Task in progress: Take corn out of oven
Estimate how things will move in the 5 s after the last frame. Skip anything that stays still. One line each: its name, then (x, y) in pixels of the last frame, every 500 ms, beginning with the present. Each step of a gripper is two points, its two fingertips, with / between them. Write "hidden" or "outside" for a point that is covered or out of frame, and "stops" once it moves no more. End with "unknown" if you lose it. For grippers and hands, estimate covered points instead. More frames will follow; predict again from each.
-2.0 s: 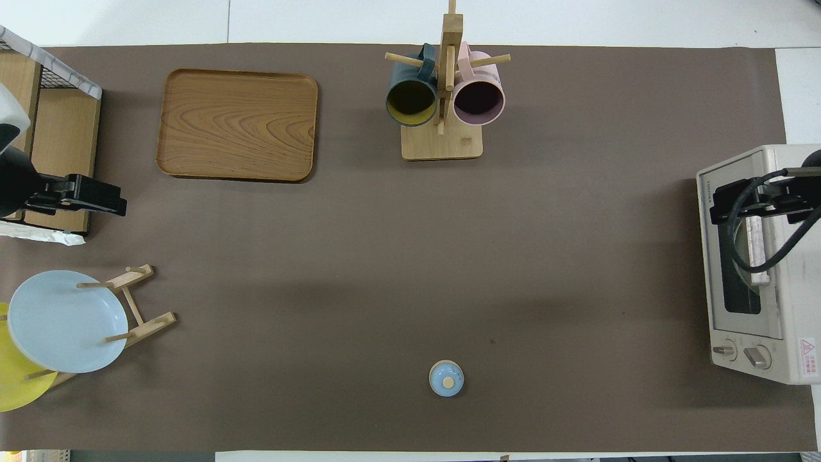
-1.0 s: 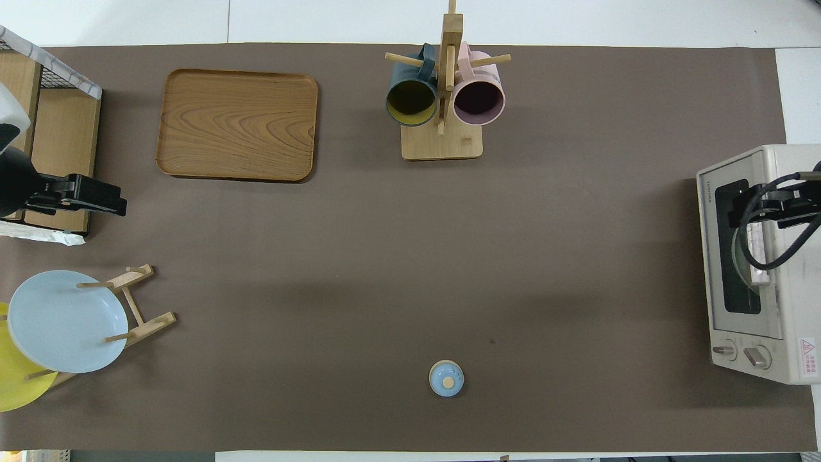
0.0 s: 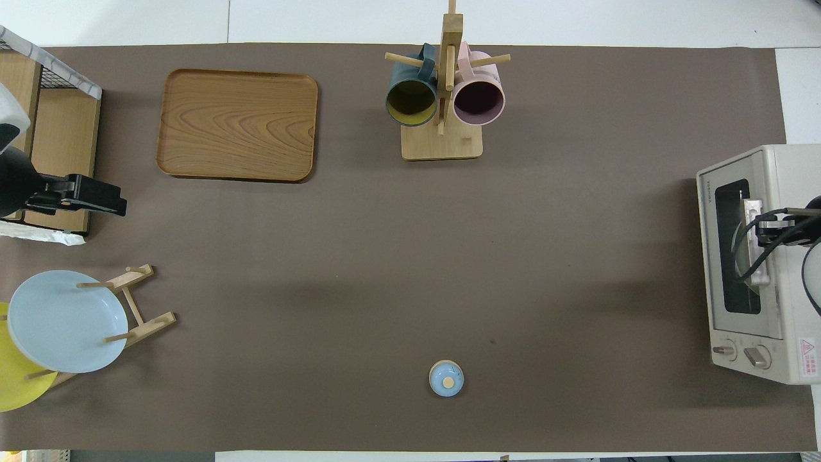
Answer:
toaster oven door: (736, 243) (736, 243) (736, 243) (736, 243) (732, 243) (718, 245) (689, 248) (674, 250) (670, 251) stops
robot's right gripper: (763, 240)/(762, 240) (763, 244)/(763, 244) (759, 249)/(758, 248) (759, 249)/(759, 249) (754, 249)/(754, 249) (716, 249)/(715, 249) (661, 247)/(661, 247) (629, 245)/(628, 245) (622, 246)/(622, 246) (617, 247)/(617, 247) (613, 248)/(613, 248)

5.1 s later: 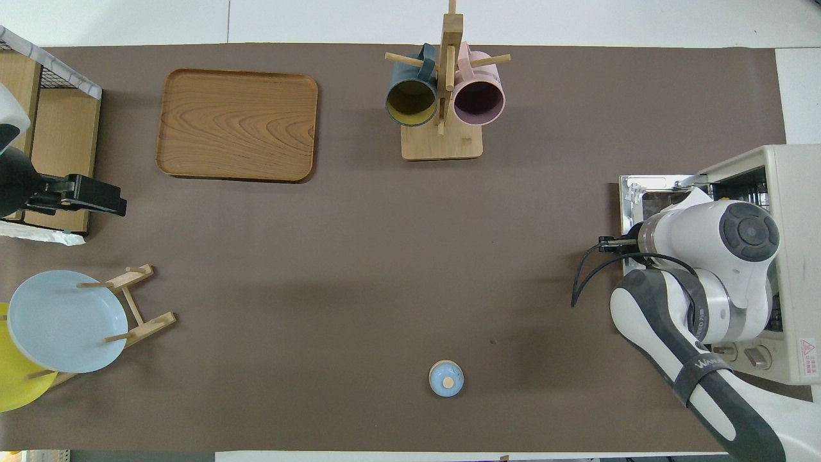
pale green plate: hidden (731, 249) hidden hidden (731, 249) (729, 252) (713, 254) (651, 242) (549, 249) (439, 263) (439, 268)
yellow corn cob: hidden hidden hidden hidden (726, 243) (726, 243) hidden hidden (565, 243) (466, 263) (448, 268)
robot's right gripper: (611, 247)/(611, 247) (604, 252)/(604, 252) (619, 237)/(609, 237) (680, 253)/(661, 251) (692, 253)/(675, 251) (681, 256)/(667, 255) (677, 260)/(674, 260) (601, 248)/(600, 248) (459, 258)/(458, 258) (394, 264)/(393, 264) (400, 261)/(385, 259)

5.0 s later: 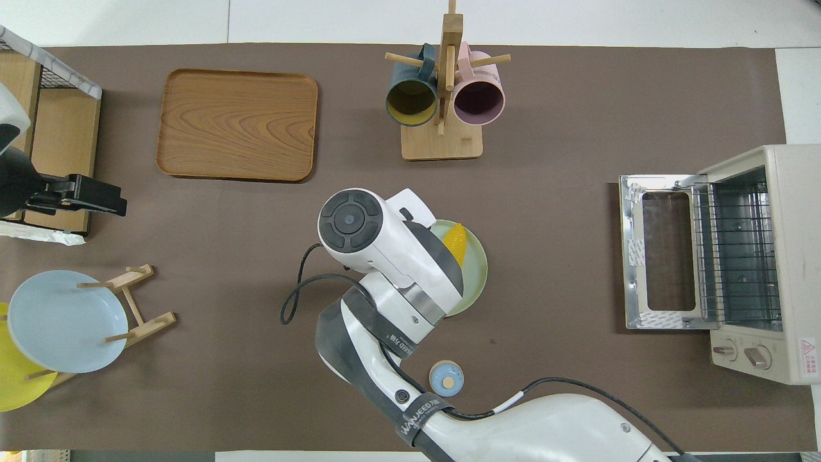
toaster oven door: (666, 252) (666, 252) (666, 252) (666, 252) (666, 252) (670, 251) (688, 248) (723, 245) (736, 243) stops
yellow corn cob: (448, 268) (445, 268) (445, 268) (445, 268) (445, 268) (445, 268) (445, 268) (445, 268) (441, 267) (427, 248) (328, 189)
robot's left gripper: (114, 204)/(45, 204) (114, 204)/(45, 204) (114, 211)/(44, 210) (188, 214)/(120, 210) (342, 233)/(282, 233) (434, 239)/(384, 239) (455, 248)/(409, 246) (461, 258)/(416, 255) (453, 264)/(424, 262) (438, 243)/(411, 244) (338, 178)/(308, 184)
robot's right gripper: (400, 261)/(384, 260) (489, 216)/(488, 216) (576, 236)/(575, 236) (598, 241)/(597, 241) (610, 243)/(609, 243) (615, 244)/(615, 244) (671, 238)/(670, 238) (741, 235)/(741, 236) (763, 255)/(762, 255) (770, 253)/(767, 253) (785, 241)/(732, 248)

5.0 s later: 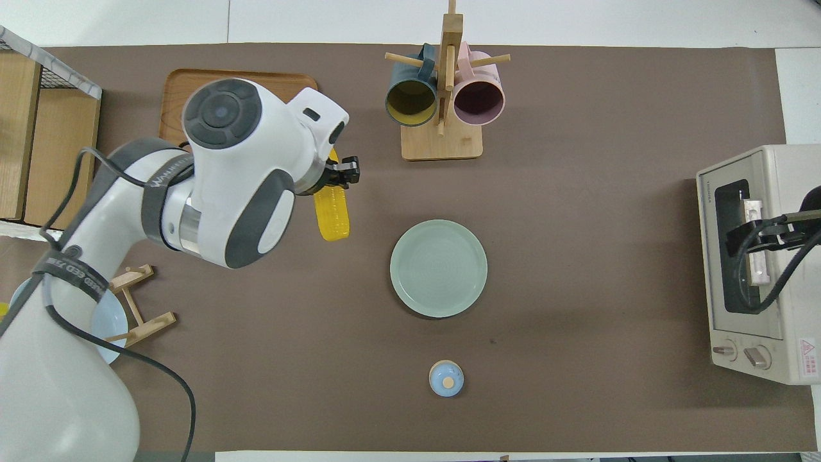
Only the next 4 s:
yellow corn cob: (330, 190) (240, 155) (232, 130) (239, 115) stops
robot's left gripper: (339, 179)/(309, 184) (243, 147)/(214, 152) (238, 122)/(211, 127) (245, 109)/(220, 113) (253, 107)/(213, 112) (232, 97)/(185, 104) (158, 116)/(99, 128) (109, 167)/(40, 179) (109, 228)/(39, 240)
robot's right gripper: (785, 242)/(733, 248) (787, 222)/(718, 229) (782, 213)/(712, 218) (789, 215)/(718, 218) (785, 213)/(714, 217) (771, 209)/(703, 212) stops

